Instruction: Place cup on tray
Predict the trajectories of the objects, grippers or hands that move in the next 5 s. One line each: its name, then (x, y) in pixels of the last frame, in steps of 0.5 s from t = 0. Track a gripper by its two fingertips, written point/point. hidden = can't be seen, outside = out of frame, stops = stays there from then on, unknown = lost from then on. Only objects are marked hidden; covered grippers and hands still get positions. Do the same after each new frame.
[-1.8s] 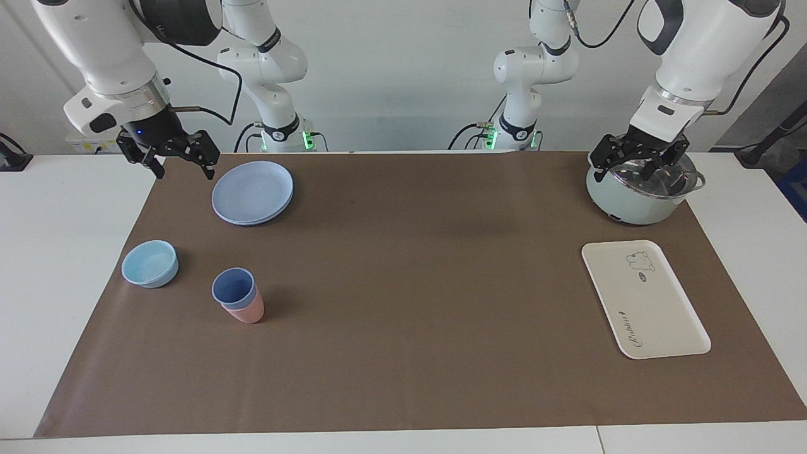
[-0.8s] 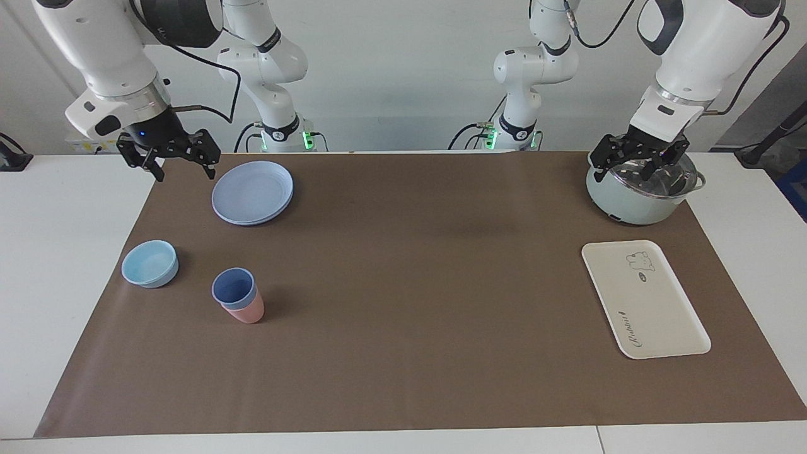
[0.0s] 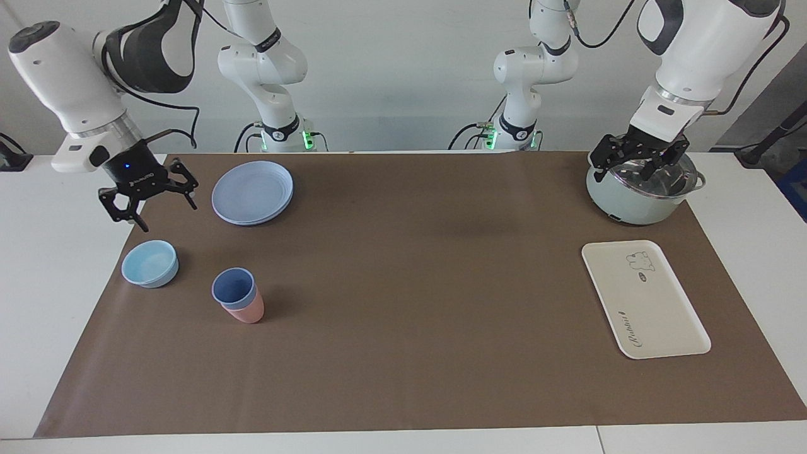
blue cup: (237, 293) (237, 293) (237, 293) (237, 295) (237, 296) (243, 293) (246, 293) (243, 295) (258, 260) (317, 226) (346, 211)
pink cup: (241, 300) (241, 300) (241, 300) (243, 301) (245, 301) (249, 300) (250, 300) (247, 303) (257, 267) (310, 230) (335, 215)
robot's left gripper: (600, 178)/(644, 176) (600, 178)/(644, 176) (600, 178)/(644, 176) (600, 178)/(644, 176) (600, 178)/(644, 176) (600, 178)/(644, 176) (600, 178)/(644, 176) (600, 178)/(644, 176) (591, 173)/(635, 173) (553, 169)/(591, 177) (462, 205)/(490, 209)
robot's right gripper: (160, 243)/(202, 220) (181, 282)/(214, 254) (202, 305)/(232, 275) (216, 314)/(245, 285) (224, 316)/(252, 286) (235, 316)/(263, 285) (243, 318)/(270, 289) (241, 320)/(267, 294) (250, 291)/(278, 264) (300, 251)/(326, 224) (338, 230)/(358, 205)

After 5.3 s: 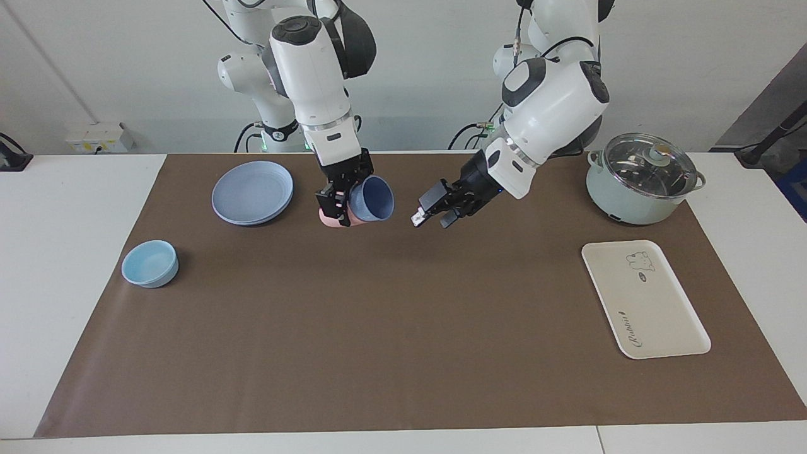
blue cup: (361, 203) (366, 206) (370, 206) (406, 214) (526, 244) (641, 265) (670, 283) (665, 290) stops
pink cup: (347, 208) (349, 211) (349, 211) (348, 212) (344, 215) (304, 241) (241, 284) (237, 300) (234, 301) (237, 305) (238, 307)
robot's left gripper: (416, 221)/(441, 222) (381, 208)/(405, 211) (385, 208)/(387, 209) (409, 208)/(411, 208) (544, 243)/(547, 242) (673, 267)/(675, 267) (689, 281)/(692, 281) (681, 285)/(699, 282) (684, 269)/(725, 266) (629, 231)/(673, 228) (616, 178)/(660, 175)
robot's right gripper: (347, 225)/(365, 200) (350, 228)/(368, 203) (350, 228)/(368, 203) (348, 230)/(367, 206) (344, 233)/(363, 208) (293, 261)/(321, 233) (234, 303)/(265, 273) (229, 319)/(259, 292) (222, 319)/(250, 293) (229, 319)/(256, 294) (226, 319)/(258, 291)

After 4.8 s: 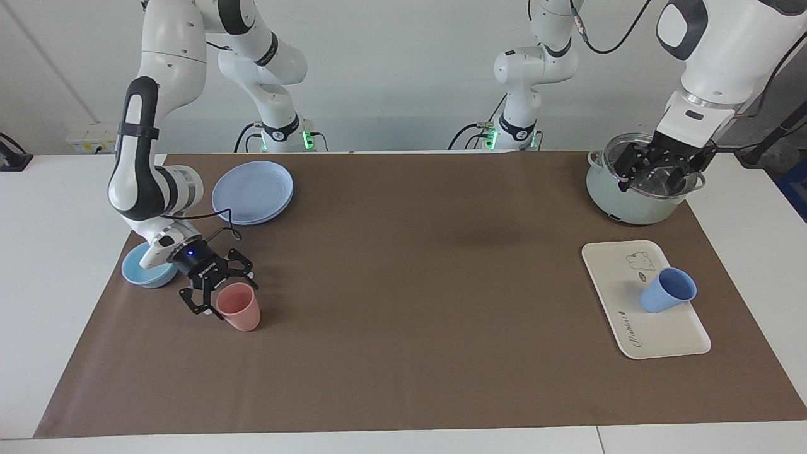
robot's left gripper: (626, 189)/(671, 185) (615, 180)/(659, 177) (611, 182)/(654, 181) (608, 179)/(650, 178) (607, 179)/(649, 178) (608, 179)/(650, 178) (608, 179)/(650, 178) (608, 179)/(650, 178) (612, 180)/(654, 178) (618, 179)/(661, 176) (618, 179)/(661, 176)
robot's right gripper: (227, 319)/(257, 292) (226, 319)/(258, 290) (219, 318)/(253, 289) (200, 295)/(236, 263) (206, 261)/(246, 233) (220, 235)/(264, 217) (179, 192)/(224, 189) (140, 164)/(185, 168) (137, 159)/(184, 163) (147, 159)/(194, 161) (155, 160)/(202, 161)

